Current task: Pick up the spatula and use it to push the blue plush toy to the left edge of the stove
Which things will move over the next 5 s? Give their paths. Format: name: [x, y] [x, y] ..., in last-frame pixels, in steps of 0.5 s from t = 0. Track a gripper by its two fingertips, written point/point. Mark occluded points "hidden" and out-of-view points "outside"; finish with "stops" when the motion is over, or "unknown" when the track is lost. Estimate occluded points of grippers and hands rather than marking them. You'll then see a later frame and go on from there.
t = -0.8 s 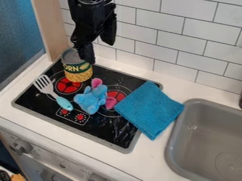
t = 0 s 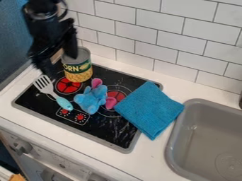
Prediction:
white spatula with teal handle: [53, 93] [53, 93] [53, 93] [53, 93] [53, 93] [38, 79] [46, 77] [88, 94] [110, 104] [120, 106] [114, 99]
blue plush toy with pink ears: [94, 97] [94, 97] [94, 97] [94, 97] [94, 97] [94, 97] [94, 97] [94, 97] [94, 97] [93, 97] [89, 95]
black robot gripper: [51, 77]/[73, 58] [44, 105]/[67, 85] [46, 112]/[68, 93] [53, 109]/[68, 96] [57, 106]/[67, 97] [46, 91]/[55, 81] [54, 88]/[64, 77] [96, 107]/[107, 95] [118, 115]/[129, 104] [128, 114]/[137, 104] [122, 106]/[131, 96]

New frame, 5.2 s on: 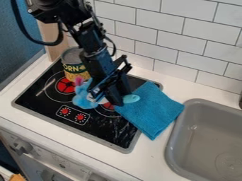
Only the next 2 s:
white spatula with teal handle: [112, 98] [90, 92] [69, 85] [60, 82] [54, 80]
blue plush toy with pink ears: [87, 94] [64, 90] [42, 86] [28, 85] [20, 84]
black robot gripper: [120, 106]/[129, 96] [97, 98]/[106, 88] [78, 92]/[86, 82] [69, 89]/[77, 78] [64, 87]/[71, 76]

